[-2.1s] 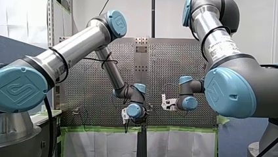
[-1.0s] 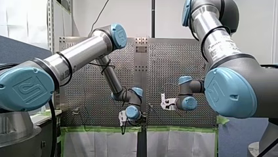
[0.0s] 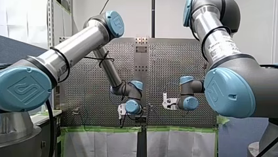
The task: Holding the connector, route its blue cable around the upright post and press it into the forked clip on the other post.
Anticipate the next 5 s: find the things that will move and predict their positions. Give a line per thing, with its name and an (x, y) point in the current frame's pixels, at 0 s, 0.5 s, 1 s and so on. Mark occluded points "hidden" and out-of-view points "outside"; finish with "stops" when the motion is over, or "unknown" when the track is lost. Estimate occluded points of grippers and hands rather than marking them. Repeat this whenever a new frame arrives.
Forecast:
robot's left gripper: (139, 110) (143, 108) (143, 107) (142, 107) (144, 109) (144, 110) (144, 108) (145, 106) (144, 105) (144, 105) (142, 108)
robot's right gripper: (172, 104) (174, 103) (176, 105) (178, 104) (178, 104) (179, 106) (179, 106) (181, 105) (184, 105) stops

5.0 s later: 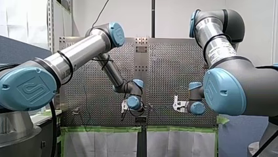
robot's left gripper: (142, 108) (142, 107) (145, 108) (147, 110) (150, 109) (149, 110) (146, 110) (146, 110) (147, 106) (144, 98) (139, 91)

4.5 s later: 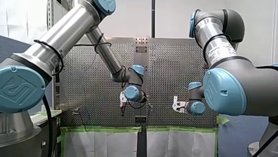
robot's left gripper: (144, 98) (139, 91) (134, 84) (130, 78) (125, 75) (119, 75) (113, 84) (106, 91) stops
robot's right gripper: (183, 107) (185, 107) (185, 106) (186, 106) (188, 106) (191, 106) (194, 106) (195, 106) (196, 103) (195, 102) (195, 101)

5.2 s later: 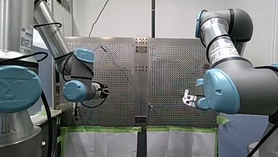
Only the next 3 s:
blue cable with connector: (144, 93) (144, 93) (140, 95) (137, 95) (137, 95) (136, 94) (134, 90)
robot's right gripper: (195, 100) (194, 100) (188, 101) (184, 101) (184, 100) (186, 98) (191, 98)

